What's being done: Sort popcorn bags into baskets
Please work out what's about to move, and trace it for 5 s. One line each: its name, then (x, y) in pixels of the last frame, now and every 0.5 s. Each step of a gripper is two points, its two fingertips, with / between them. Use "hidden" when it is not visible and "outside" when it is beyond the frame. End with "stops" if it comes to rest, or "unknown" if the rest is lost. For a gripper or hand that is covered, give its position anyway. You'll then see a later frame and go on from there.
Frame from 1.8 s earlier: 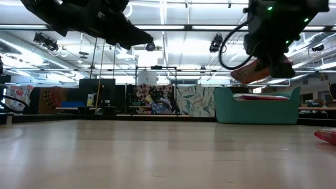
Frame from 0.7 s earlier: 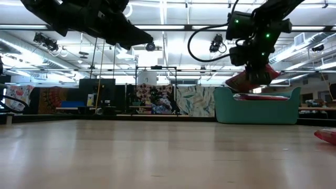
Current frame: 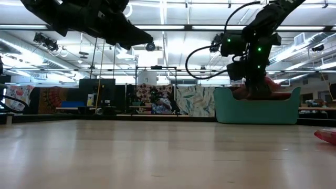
red popcorn bag: (332, 136) (332, 136) (332, 136) (321, 137) (310, 137) (299, 137) (268, 131) (268, 131) (268, 131) (268, 128) (268, 128)
robot's left gripper: (153, 39)/(152, 38) (153, 40)/(152, 39) (152, 41)/(151, 40) (151, 62)/(149, 61) (155, 52)/(153, 50) (160, 36)/(158, 35) (165, 48)/(163, 47) (196, 77)/(195, 76) (225, 103)/(225, 104) (233, 126)/(234, 129) (230, 133)/(229, 136)
robot's right gripper: (250, 94)/(249, 91) (259, 89)/(256, 80) (265, 85)/(264, 77) (266, 76)/(261, 80) outside/(335, 101) (291, 134)/(281, 127) (240, 108)/(239, 103) (303, 115)/(296, 111) (311, 128)/(299, 123) (308, 127)/(293, 119) (303, 124)/(283, 112)

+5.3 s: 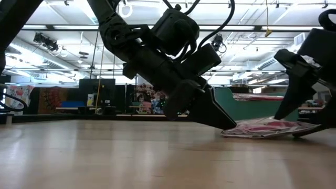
red popcorn bag: (269, 128) (259, 119) (255, 102) (253, 82) (253, 74) (258, 83) (262, 91) (264, 96) stops
robot's left gripper: (229, 133)/(229, 136) (220, 129)/(219, 132) (201, 75)/(199, 74) (178, 65)/(177, 64) (167, 62)/(166, 61) (167, 63)/(166, 61) (167, 62)/(166, 61) (167, 62)/(165, 61) (166, 62)/(165, 61) (166, 62)/(165, 61) (163, 66)/(162, 65)
robot's right gripper: (290, 135)/(274, 119) (272, 120)/(266, 114) (269, 86)/(267, 84) (261, 73)/(261, 71) (255, 69)/(255, 67) (260, 70)/(260, 68) (258, 89)/(257, 82) (263, 92)/(260, 86) (264, 83)/(259, 80) (265, 96)/(262, 95) (259, 102)/(259, 101)

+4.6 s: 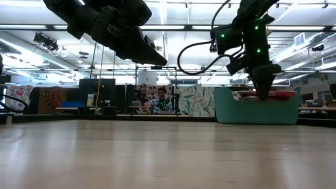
robot's left gripper: (166, 62)/(165, 61) (163, 67)/(162, 65) (163, 67)/(162, 66) (163, 67)/(162, 66) (162, 65)/(160, 64) (153, 45)/(151, 43) (126, 42)/(125, 41) (102, 48)/(101, 47) (92, 42)/(92, 41) (91, 37)/(91, 37) (91, 37)/(91, 37)
robot's right gripper: (264, 100)/(262, 98) (260, 102)/(259, 101) (266, 101)/(266, 100) (279, 96)/(279, 94) (279, 92)/(279, 90) (240, 72)/(241, 74) (235, 61)/(235, 64) (242, 56)/(241, 59) (245, 52)/(245, 55) stops

